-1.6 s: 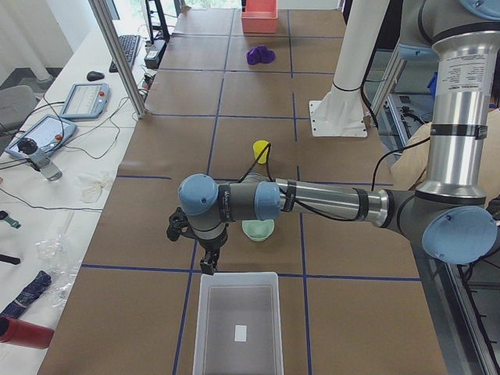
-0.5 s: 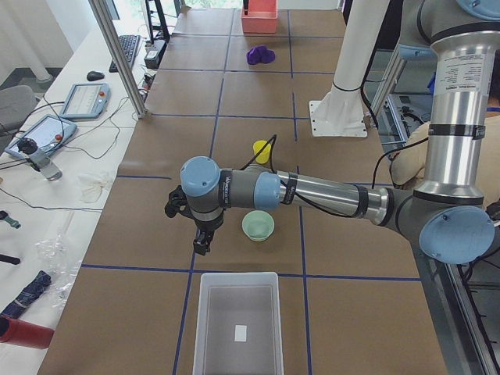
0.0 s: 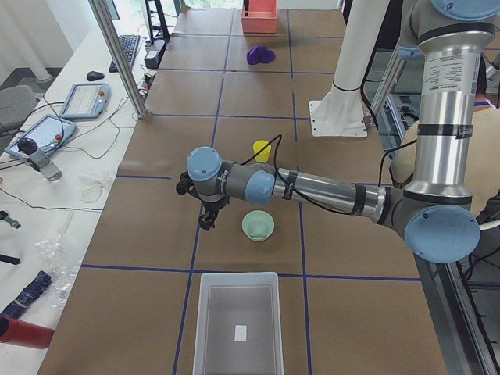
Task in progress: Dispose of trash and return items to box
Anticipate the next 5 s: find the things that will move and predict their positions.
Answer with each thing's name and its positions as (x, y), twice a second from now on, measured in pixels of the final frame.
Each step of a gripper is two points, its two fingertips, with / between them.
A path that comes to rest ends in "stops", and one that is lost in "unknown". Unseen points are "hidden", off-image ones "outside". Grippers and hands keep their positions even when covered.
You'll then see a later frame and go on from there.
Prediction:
yellow cup: (261, 152) (261, 152) (261, 152) (261, 152) (261, 152) (257, 148) (247, 139) (235, 190) (224, 263) (230, 316) hidden
robot's left gripper: (212, 226)/(226, 204) (234, 184)/(244, 165) (255, 161)/(258, 143) (257, 164)/(259, 148) (257, 165)/(258, 150) (260, 160)/(260, 157) (250, 145)/(250, 144) (229, 184)/(230, 184) (212, 276)/(213, 275) (220, 321)/(221, 320) (241, 318)/(241, 316)
robot's right gripper: (247, 17)/(247, 11) (248, 19)/(247, 13) (249, 22)/(248, 15) (249, 22)/(248, 16) (250, 23)/(249, 17) (250, 24)/(250, 19) (250, 25)/(249, 20) (251, 29)/(248, 25) (251, 33)/(249, 28) stops

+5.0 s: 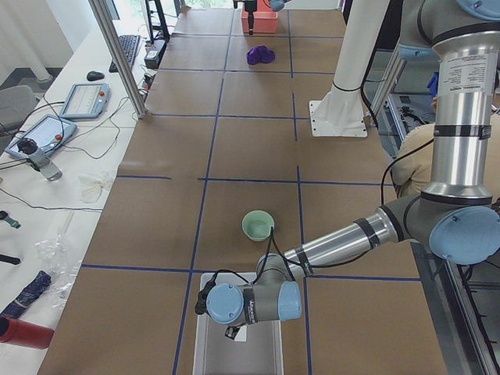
purple cloth: (260, 55) (260, 55) (260, 55) (260, 54) (261, 52) (261, 50) hidden hidden hidden hidden (262, 4)
robot's left gripper: (242, 318)/(242, 317) (249, 322)/(250, 321) (242, 320)/(248, 308) (222, 293)/(235, 267) (214, 260)/(225, 234) (222, 243)/(231, 219) (230, 229)/(237, 206) (238, 224)/(242, 203) (249, 225)/(252, 204) (256, 222)/(258, 202) (259, 223)/(261, 204)
robot's right gripper: (251, 36)/(251, 32) (255, 41)/(255, 36) (258, 53)/(259, 46) (261, 56)/(261, 49) (262, 54)/(262, 52) (259, 37)/(259, 36) (256, 10)/(256, 10) outside outside outside outside

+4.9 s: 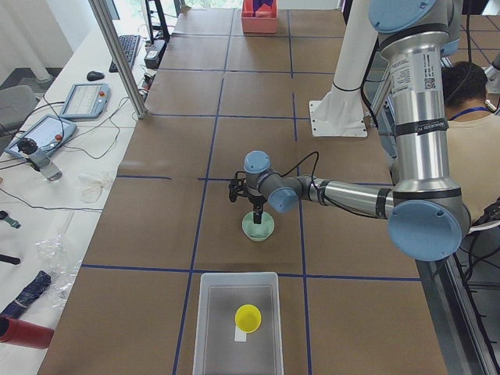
pale green bowl: (258, 226) (260, 223) (261, 221) (259, 214) (244, 210) (227, 272) (218, 313) (216, 336) (214, 358) (216, 358) (222, 354)
purple cloth: (262, 3) (261, 7) (261, 11) stops
robot's left gripper: (258, 223)/(260, 204) (261, 225)/(263, 207) (263, 221)/(263, 212) (260, 203)/(260, 202) (245, 190)/(246, 189) (231, 244)/(231, 244) (223, 325)/(223, 324) (223, 350)/(224, 349) (225, 349)/(225, 348) (226, 340)/(227, 339) (225, 348)/(234, 332)
robot's right gripper: outside outside outside outside outside (254, 0)/outside stops

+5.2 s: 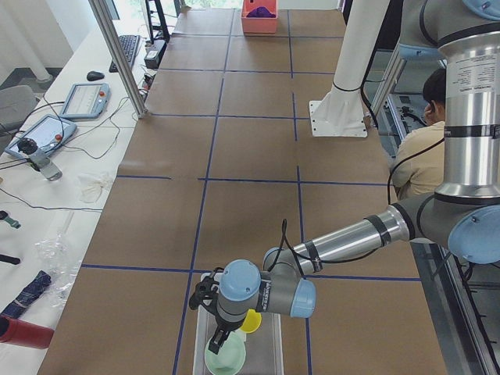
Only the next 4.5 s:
robot's left gripper: (218, 345)/(233, 320) (205, 270)/(218, 244) (215, 229)/(225, 205) (223, 233)/(232, 209) (225, 235)/(233, 211) (226, 236)/(235, 211) (230, 231)/(239, 207) (232, 233)/(240, 208) (230, 235)/(238, 210) (231, 243)/(239, 218)

